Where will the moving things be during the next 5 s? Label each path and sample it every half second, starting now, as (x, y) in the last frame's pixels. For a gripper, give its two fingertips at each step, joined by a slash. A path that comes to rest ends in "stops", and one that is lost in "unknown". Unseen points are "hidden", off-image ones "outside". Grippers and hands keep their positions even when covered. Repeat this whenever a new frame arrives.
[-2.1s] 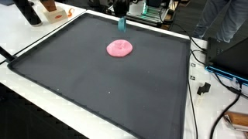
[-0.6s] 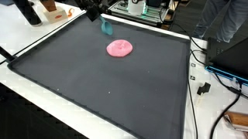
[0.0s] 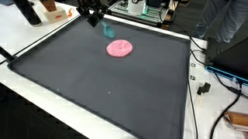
teal plastic spoon: (106, 28) (107, 30) (106, 29) (104, 29) (102, 30) (104, 32) (109, 33) (114, 33) (119, 33) (127, 31) (134, 31)
gripper: (96, 23)/(102, 19) (97, 25)/(102, 21) (96, 25)/(100, 21) (94, 26)/(97, 21) (93, 27)/(96, 21) (95, 30)/(98, 24) (100, 33)/(103, 27) (105, 34)/(108, 26) (108, 33)/(111, 25) (115, 30)/(119, 22) (121, 28)/(128, 21)

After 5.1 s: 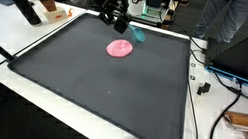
teal plastic spoon: (135, 32) (135, 35) (130, 34) (125, 34) (119, 33) (114, 31) (111, 32) (109, 29) (108, 29) (106, 29) (104, 29)
gripper: (122, 28)/(130, 22) (126, 28)/(136, 26) (127, 26)/(138, 28) (125, 24)/(135, 29) (122, 23)/(130, 32) (117, 21)/(123, 32) (115, 25)/(120, 35) (113, 22)/(118, 33) (112, 22)/(116, 33) (109, 23)/(113, 33) (106, 23)/(110, 33)

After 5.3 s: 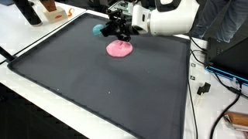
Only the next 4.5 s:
teal plastic spoon: (103, 30) (103, 33) (102, 36) (102, 37) (102, 35) (106, 33) (111, 30) (116, 24) (121, 16) (124, 11)
gripper: (105, 24)/(110, 34) (105, 28)/(110, 37) (104, 32)/(110, 40) (104, 32)/(109, 40) (104, 31)/(110, 39) (106, 26)/(113, 34) (109, 22)/(119, 29) (112, 12)/(123, 17) (115, 1)/(127, 5) outside

